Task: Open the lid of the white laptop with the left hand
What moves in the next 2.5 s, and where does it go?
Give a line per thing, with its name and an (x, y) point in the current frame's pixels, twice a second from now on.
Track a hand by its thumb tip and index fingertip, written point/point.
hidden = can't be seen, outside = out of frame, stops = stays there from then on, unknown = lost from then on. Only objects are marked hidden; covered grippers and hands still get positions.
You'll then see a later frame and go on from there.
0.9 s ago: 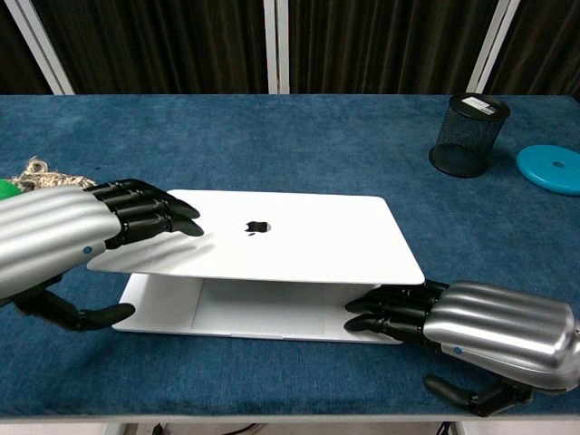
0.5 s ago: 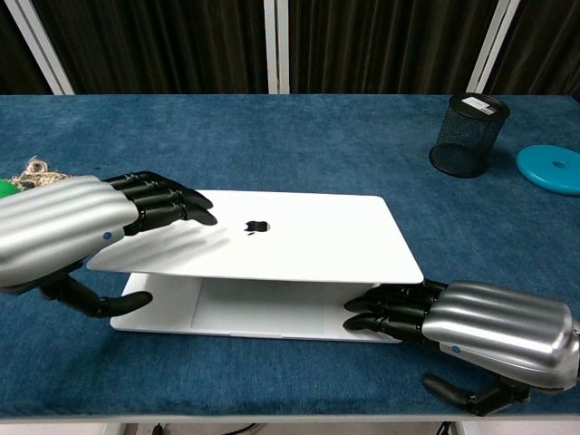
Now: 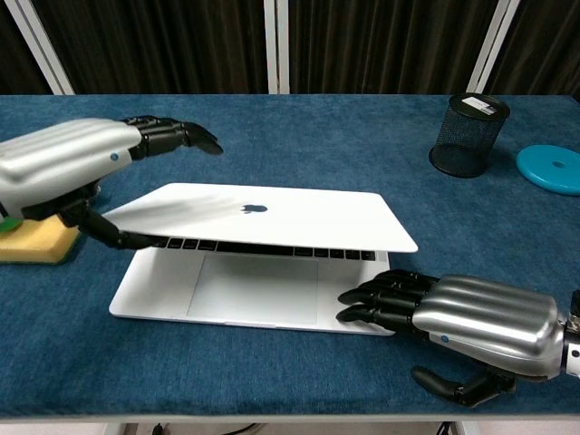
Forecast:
white laptop: (256, 256) (262, 220) (266, 182) (266, 169) (267, 162) (269, 162)
left robot hand: (159, 241)/(221, 151) (176, 134)/(215, 48) (188, 72)/(220, 5) (192, 37)/(218, 2) (186, 25)/(210, 0) (158, 33)/(181, 0)
right robot hand: (413, 372)/(337, 316) (401, 362)/(330, 310) (394, 352)/(325, 299) (388, 344)/(321, 291) (394, 336)/(327, 280) (422, 324)/(353, 258)

